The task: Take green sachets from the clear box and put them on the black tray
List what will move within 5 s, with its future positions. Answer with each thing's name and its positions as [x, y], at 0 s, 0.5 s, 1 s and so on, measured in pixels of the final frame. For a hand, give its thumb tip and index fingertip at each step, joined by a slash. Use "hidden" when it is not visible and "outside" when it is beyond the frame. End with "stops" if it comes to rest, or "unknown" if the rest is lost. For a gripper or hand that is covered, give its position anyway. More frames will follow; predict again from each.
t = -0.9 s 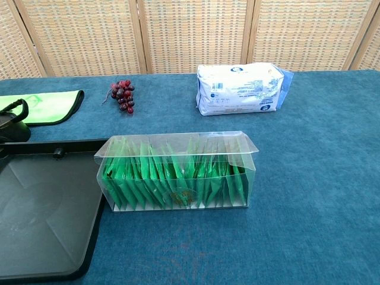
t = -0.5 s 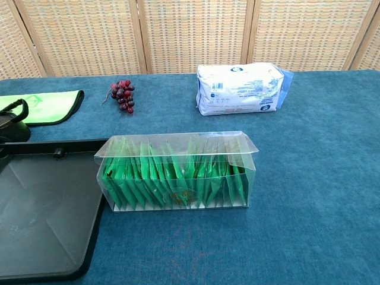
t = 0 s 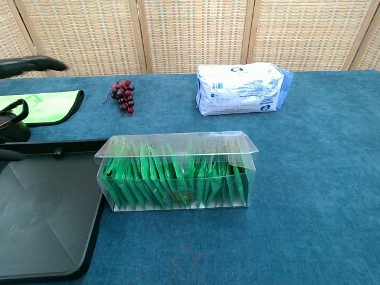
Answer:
clear plastic box lid: [177, 145] [177, 145] [177, 145] [176, 122] [177, 107] [179, 114] [179, 115] stops
five-fingered robot hand: [24, 157]/[66, 68] [135, 162]/[176, 105] [154, 170]/[192, 116] [166, 126]/[188, 105] [149, 96]/[166, 79] [136, 99]/[153, 85] [140, 126]/[161, 111] [131, 147]/[154, 134] [131, 157]/[153, 145] [129, 160]/[152, 148] [136, 168]/[158, 157]

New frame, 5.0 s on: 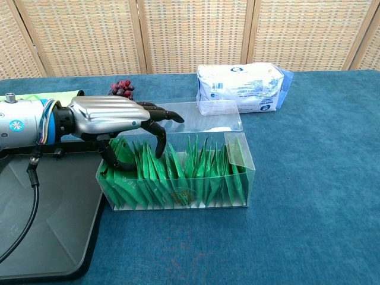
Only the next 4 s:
green tea sachet: [160, 174] [156, 170] [154, 157] [149, 141] [141, 106] [110, 79] [28, 94] [5, 149] [20, 206]
green tea sachet: [152, 175] [153, 175] [151, 162] [147, 146] [140, 108] [109, 80] [27, 96] [9, 151] [47, 197]
five-fingered robot hand: [136, 168]/[158, 157] [136, 175]/[141, 164] [132, 158]/[128, 149] [127, 138]/[116, 130] [114, 109]/[103, 100] [79, 84]/[67, 74] [4, 82]/[0, 77] outside outside

